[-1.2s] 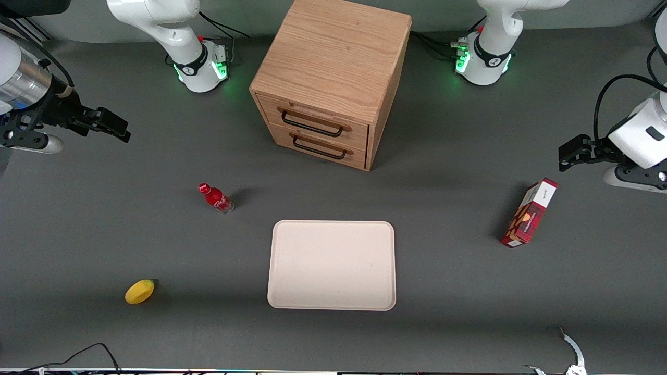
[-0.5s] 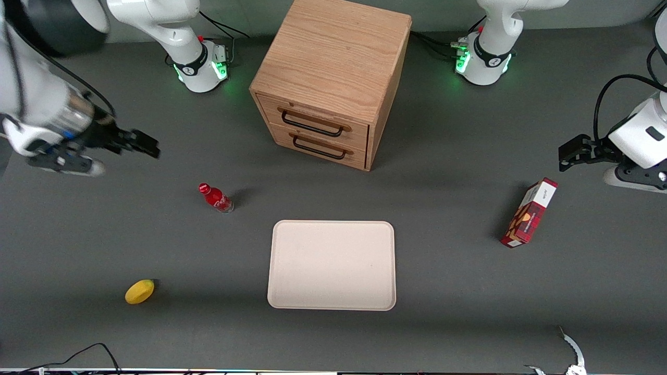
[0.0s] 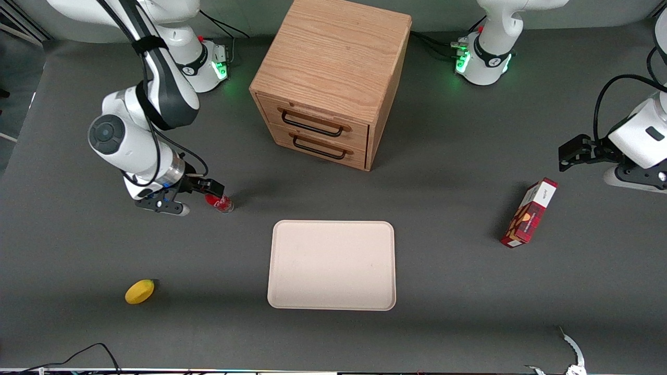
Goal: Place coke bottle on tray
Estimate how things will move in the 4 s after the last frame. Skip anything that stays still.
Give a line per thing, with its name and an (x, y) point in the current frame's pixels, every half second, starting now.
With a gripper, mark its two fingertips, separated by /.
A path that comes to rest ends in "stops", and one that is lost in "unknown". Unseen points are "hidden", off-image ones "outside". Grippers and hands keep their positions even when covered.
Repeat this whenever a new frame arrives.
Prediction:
red coke bottle: (216, 198) (216, 198) (206, 198) (196, 199) (195, 206) (257, 256) (274, 278) stops
gripper: (192, 190)/(220, 195) (195, 192)/(222, 196) (204, 194)/(214, 195) (185, 191)/(195, 193) (163, 194)/(176, 195) (242, 255)/(252, 259) (259, 271)/(268, 277) (256, 271)/(273, 280) (206, 227)/(242, 240)

